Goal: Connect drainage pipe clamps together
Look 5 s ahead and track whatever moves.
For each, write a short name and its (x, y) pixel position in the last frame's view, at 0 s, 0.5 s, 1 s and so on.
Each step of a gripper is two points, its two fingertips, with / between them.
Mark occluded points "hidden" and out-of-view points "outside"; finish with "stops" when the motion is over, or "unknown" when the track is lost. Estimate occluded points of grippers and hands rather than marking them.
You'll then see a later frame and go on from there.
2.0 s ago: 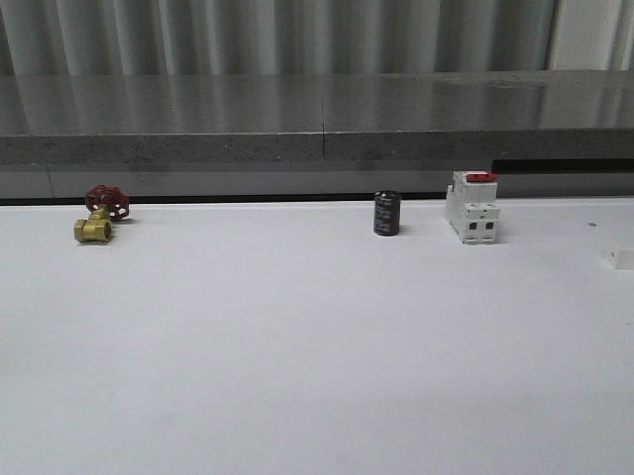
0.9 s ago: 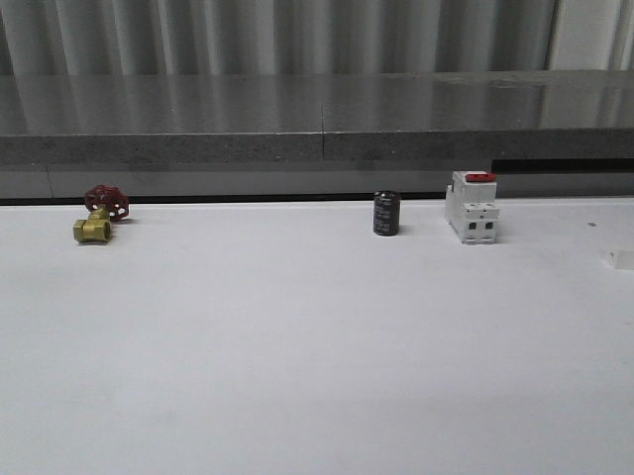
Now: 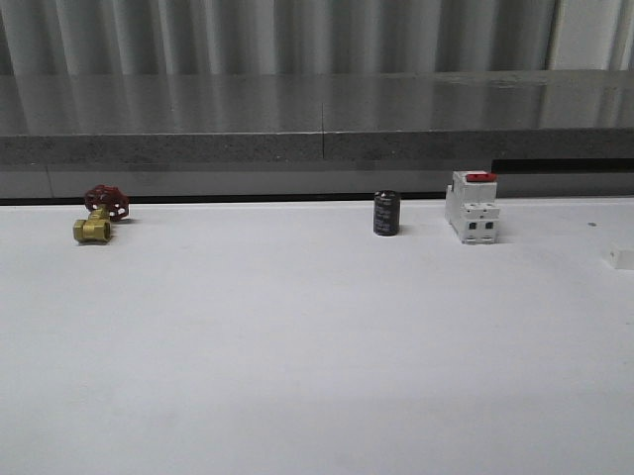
white half-ring pipe clamp: hidden hidden hidden hidden hidden hidden (123, 224) (173, 242) (196, 276) (200, 300) (201, 305)
robot's left gripper: outside outside outside outside outside outside outside (141, 248)/(157, 247) (166, 287)/(183, 287) (154, 304)/(186, 303) (136, 233)/(189, 234)

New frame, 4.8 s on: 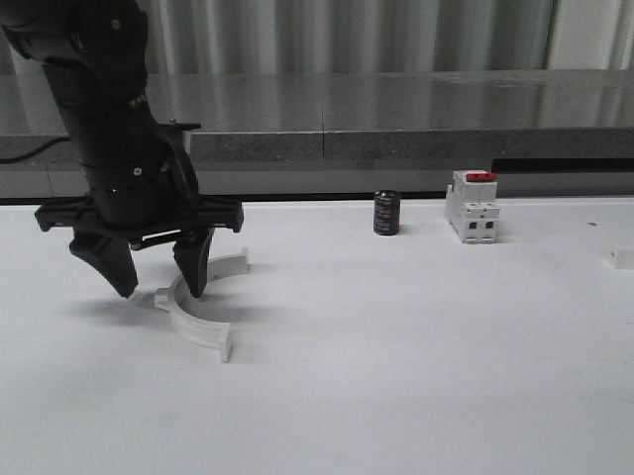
robot's left gripper: (142, 297)/(194, 297) (60, 92)/(120, 90) outside outside outside stops

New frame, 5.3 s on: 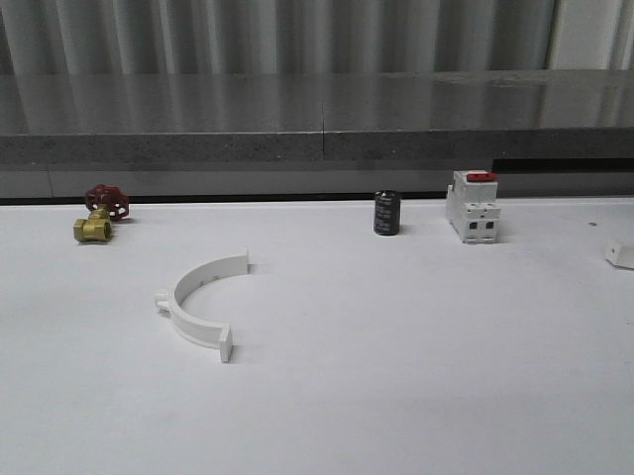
white half-ring pipe clamp: (623, 256) (614, 220) (411, 221) (335, 252) (299, 267) (291, 273) (285, 286) (280, 297) (279, 301) stops
robot's right gripper: outside outside (441, 217)/(465, 218) (344, 242)/(366, 242) (316, 264)/(338, 263) (313, 265)/(335, 265) (314, 286)/(335, 286) (305, 289)/(327, 290) (304, 295)/(326, 295) (289, 293)/(334, 295) (294, 212)/(341, 214)

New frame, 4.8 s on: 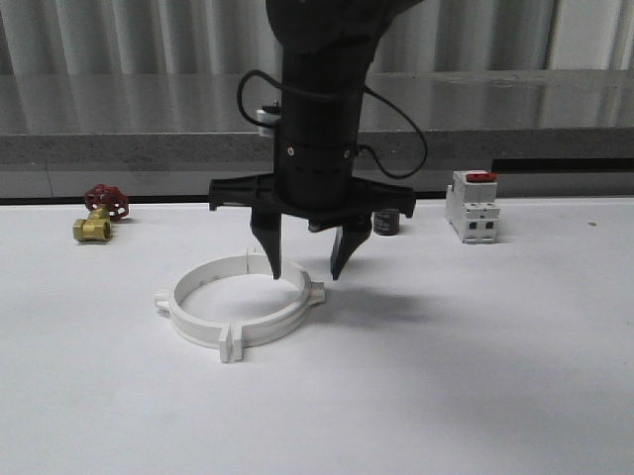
robot's right gripper: (282, 269)/(329, 271) (385, 113)/(431, 114) outside outside outside outside outside outside outside outside outside

